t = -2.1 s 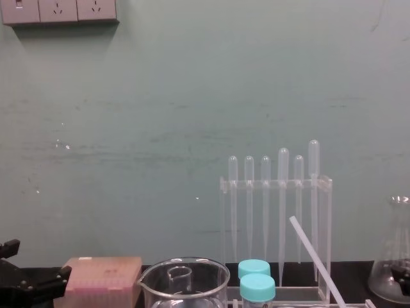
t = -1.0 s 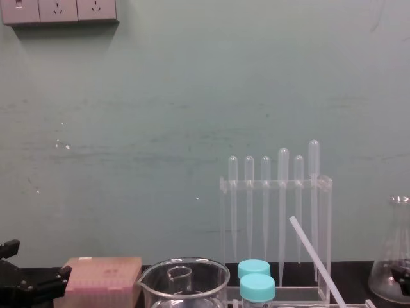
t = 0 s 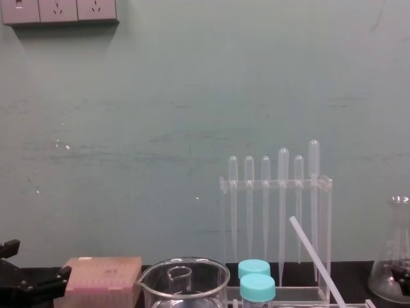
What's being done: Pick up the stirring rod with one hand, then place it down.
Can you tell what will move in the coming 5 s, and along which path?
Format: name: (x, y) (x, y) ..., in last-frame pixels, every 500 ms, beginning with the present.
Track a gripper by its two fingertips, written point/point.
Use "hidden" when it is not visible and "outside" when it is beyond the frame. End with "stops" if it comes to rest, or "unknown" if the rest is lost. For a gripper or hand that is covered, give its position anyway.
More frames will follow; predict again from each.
white plastic stirring rod: (337, 296) (337, 296) (337, 296) (337, 296) (337, 296) (337, 296) (340, 295) (342, 283) (340, 219) (341, 161) (345, 177)
right black gripper: (394, 271)/(409, 250) (388, 228)/(409, 206) (313, 203)/(353, 177) (286, 242)/(318, 227) (281, 253)/(314, 238) (284, 252)/(309, 241) (293, 249)/(304, 243) (299, 233)/(305, 230) (305, 160)/(311, 157) (317, 106)/(325, 99) (319, 122)/(328, 115)

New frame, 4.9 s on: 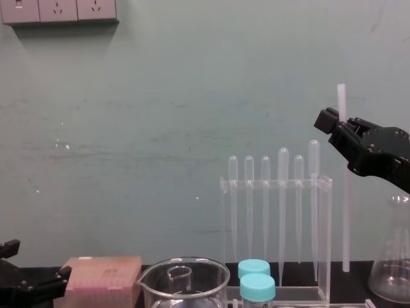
white plastic stirring rod: (345, 178) (344, 176) (344, 175) (344, 175) (344, 175) (344, 175) (344, 175) (344, 175) (343, 176) (348, 188) (356, 209)
right black gripper: (320, 123)/(328, 116) (319, 121)/(327, 114) (318, 120)/(327, 113) (318, 119)/(327, 112) (318, 119)/(327, 112) (318, 119)/(327, 112) (318, 119)/(327, 112) (318, 119)/(327, 112) (316, 121)/(325, 115) (316, 129)/(324, 123) (320, 149)/(327, 142)

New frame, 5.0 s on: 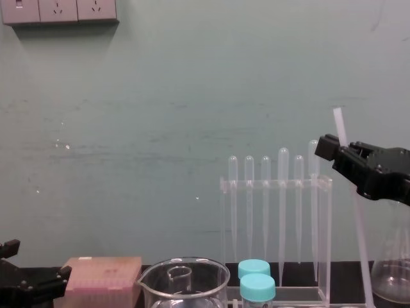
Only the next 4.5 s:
white plastic stirring rod: (356, 209) (354, 226) (352, 243) (346, 257) (341, 272) (338, 283) (338, 288) (337, 294) stops
right black gripper: (320, 149)/(327, 142) (317, 167)/(325, 161) (313, 185)/(320, 179) (307, 202)/(314, 196) (301, 219)/(308, 214) (298, 216)/(309, 210) (298, 184)/(319, 175) (299, 151)/(330, 139) (328, 159)/(362, 146) (376, 195)/(409, 181)

